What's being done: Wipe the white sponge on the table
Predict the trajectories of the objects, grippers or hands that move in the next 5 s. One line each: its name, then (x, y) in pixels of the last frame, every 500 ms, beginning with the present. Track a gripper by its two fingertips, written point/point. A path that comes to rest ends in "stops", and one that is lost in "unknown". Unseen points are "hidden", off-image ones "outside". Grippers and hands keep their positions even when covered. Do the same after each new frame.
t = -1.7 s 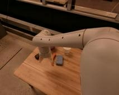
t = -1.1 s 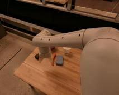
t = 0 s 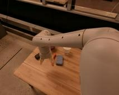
robot's right gripper: (42, 64)/(54, 62) (45, 57)/(56, 57) (52, 58)/(62, 60) (54, 58)/(65, 60) (55, 59)/(65, 60) (56, 59)/(66, 60) (55, 59)/(65, 59) stops

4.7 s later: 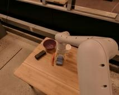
gray-blue sponge: (60, 60) (60, 60) (59, 60) (59, 61) (59, 62) (62, 64) (64, 65) (62, 60) (58, 60) (55, 62) (56, 67)
orange chili pepper: (53, 59) (53, 59) (53, 59) (53, 59) (53, 59) (52, 59) (52, 59) (52, 59) (52, 59) (50, 59) (50, 59)
robot's right gripper: (55, 59)/(65, 60) (56, 60)/(64, 60) (59, 60)/(60, 60) (59, 60)/(60, 60) (56, 62)/(57, 62) (60, 65)/(60, 64) (65, 64)/(66, 64) (63, 59)/(64, 59) (58, 59)/(59, 59) (54, 61)/(55, 61) (56, 66)/(57, 66)

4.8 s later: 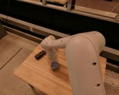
gray-blue sponge: (55, 65) (59, 69) (64, 67) (65, 61) (62, 61) (59, 61) (56, 61) (60, 62) (62, 61) (61, 60) (57, 59)
robot's right gripper: (55, 64)/(56, 64) (59, 68)/(60, 68) (65, 65)/(65, 65) (65, 61)/(66, 61) (60, 58)/(60, 58) (54, 59)/(55, 59) (56, 60)/(57, 59) (63, 64)/(64, 64) (64, 61)/(65, 61) (61, 59)/(62, 59) (56, 58)/(57, 58)

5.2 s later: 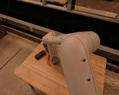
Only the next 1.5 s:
gray-blue sponge: (55, 60) (55, 64) (58, 64) (61, 65)
robot's right gripper: (55, 59)/(56, 58) (55, 63)/(56, 63) (60, 65)/(61, 65) (65, 64)/(65, 63)

